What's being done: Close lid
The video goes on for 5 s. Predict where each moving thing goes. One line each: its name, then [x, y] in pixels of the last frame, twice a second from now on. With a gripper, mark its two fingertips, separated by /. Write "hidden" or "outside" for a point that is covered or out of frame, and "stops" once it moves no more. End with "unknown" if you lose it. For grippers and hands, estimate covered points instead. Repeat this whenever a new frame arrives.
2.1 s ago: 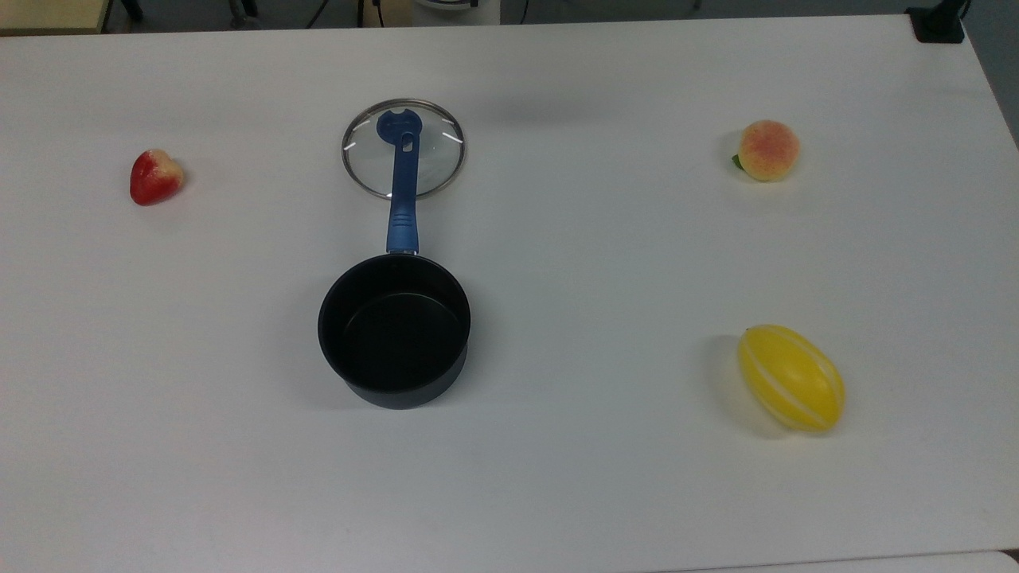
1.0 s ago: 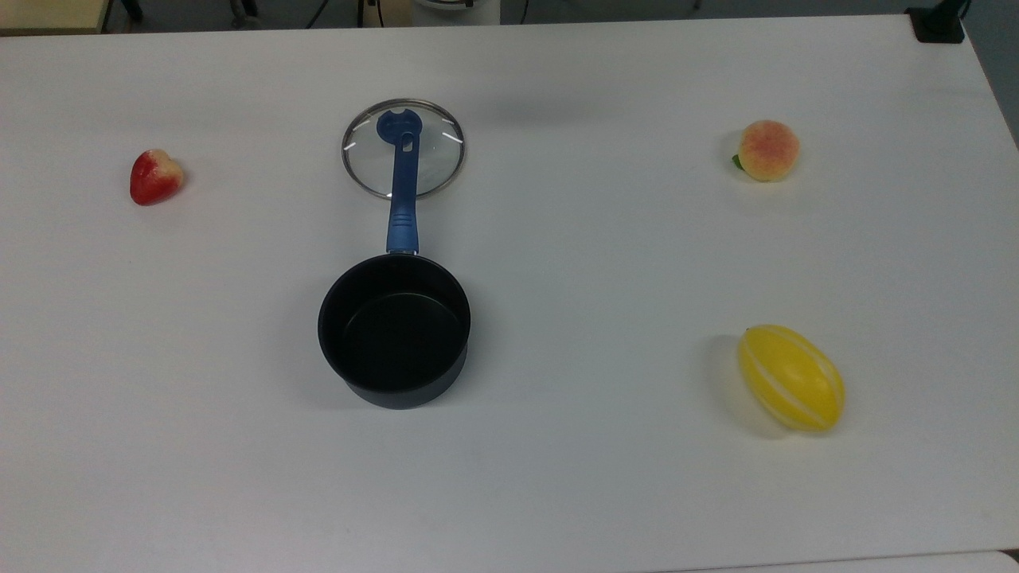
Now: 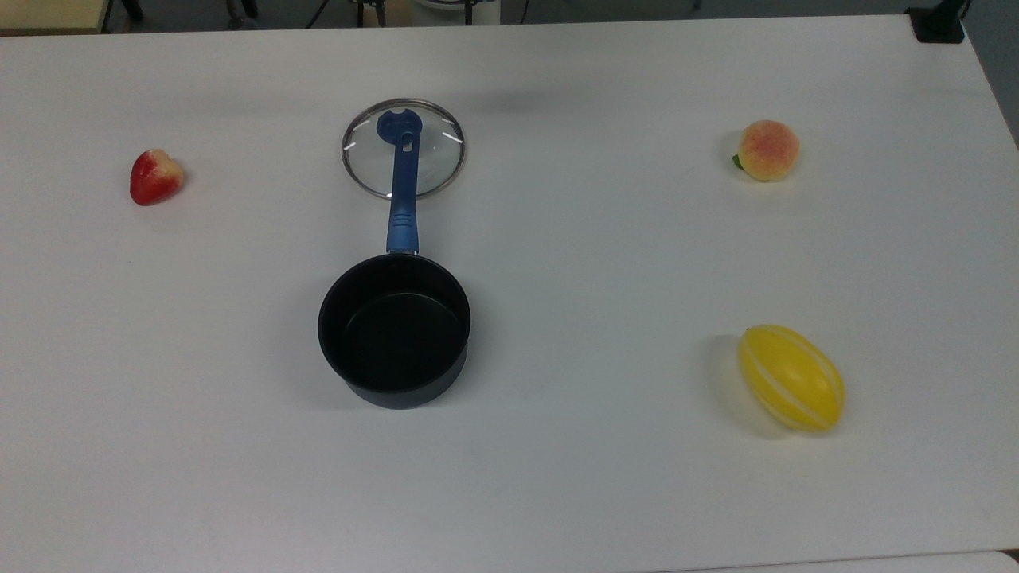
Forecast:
glass lid with blue knob: [403, 148] [403, 148] [403, 148] [403, 148] [403, 148] [403, 148] [400, 148] [387, 148] [367, 147] [312, 132] [286, 129]
gripper: [385, 20]/[463, 18] [383, 40]/[454, 40] [376, 81]/[443, 82] [367, 107]/[434, 108] [365, 113]/[431, 115] [367, 118]/[431, 120] [369, 129]/[423, 130] [374, 130]/[418, 131] [355, 127]/[399, 129] [276, 110]/[323, 113] [244, 90]/[297, 94]

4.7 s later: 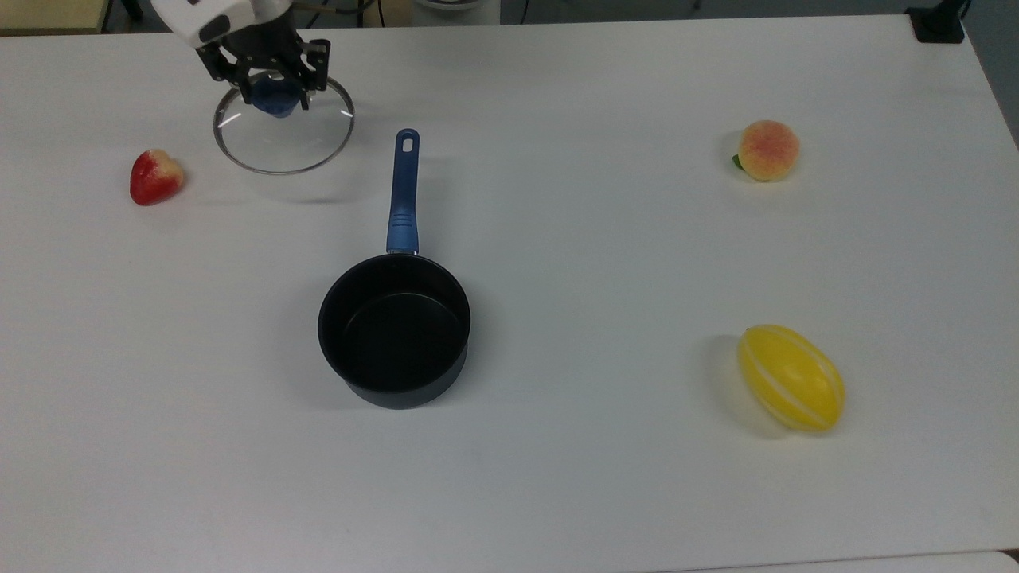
glass lid with blue knob: [283, 123] [288, 134] [336, 201] [376, 265] [395, 300] [401, 314] stops
gripper: [254, 99]/[304, 104] [250, 100]/[304, 104] [304, 168]/[356, 183] [348, 226]/[397, 245] [368, 265]/[416, 284] [379, 279]/[427, 297] [373, 281]/[421, 300] [372, 283]/[420, 302] [372, 284]/[421, 303] [365, 280]/[426, 303] [354, 267]/[426, 295]

